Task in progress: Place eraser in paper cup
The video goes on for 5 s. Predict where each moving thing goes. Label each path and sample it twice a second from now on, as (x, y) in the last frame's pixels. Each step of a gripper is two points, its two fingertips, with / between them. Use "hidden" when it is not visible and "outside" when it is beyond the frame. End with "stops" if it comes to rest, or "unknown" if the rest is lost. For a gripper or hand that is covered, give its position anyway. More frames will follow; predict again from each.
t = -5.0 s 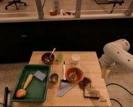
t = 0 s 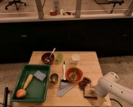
whiteboard eraser: (92, 94) (92, 94) (92, 94) (92, 94) (92, 94) (92, 94) (91, 94) (91, 94) (91, 93) (92, 91) (92, 89)
robot's right gripper: (100, 106)/(93, 89) (101, 106)/(93, 90) (101, 106)/(94, 90) outside/(94, 91) outside/(95, 91) outside/(94, 92) (100, 106)/(92, 91) (99, 106)/(91, 91) (96, 104)/(89, 91) (93, 96)/(91, 92) (94, 89)/(94, 88)

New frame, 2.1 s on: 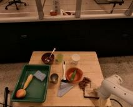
whiteboard eraser: (92, 94) (91, 94) (91, 94) (91, 94) (91, 93) (92, 91) (92, 89) (91, 85) (90, 82) (88, 78) (87, 75)
robot's right gripper: outside/(95, 92) (101, 106)/(93, 91) (100, 106)/(92, 91) (98, 106)/(90, 90) (96, 103)/(89, 91) (93, 95)/(92, 92) (95, 88)/(94, 87) (95, 80)/(95, 79) (94, 77)/(94, 76) (93, 73)/(93, 72) (92, 70)/(91, 69)

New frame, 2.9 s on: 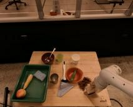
whiteboard eraser: (92, 89) (91, 86) (90, 82) (89, 79) (88, 76) (87, 72) (85, 69) (84, 65) (83, 62) (82, 58) (81, 55)
robot's right gripper: (94, 89)/(94, 88) (95, 82)/(95, 81) (94, 78)/(94, 77) (94, 74)/(93, 73) (92, 70)/(92, 69) (91, 67)/(90, 66) (89, 64)/(88, 63) (87, 61)/(87, 61) (86, 59)/(85, 58) (84, 57)/(83, 56) (83, 55)/(82, 55)

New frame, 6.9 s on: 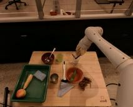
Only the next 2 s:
robot's right gripper: (78, 53)/(78, 53) (78, 53)/(78, 53) (77, 54)/(76, 53) (76, 55)/(76, 55) (77, 55)/(77, 54)

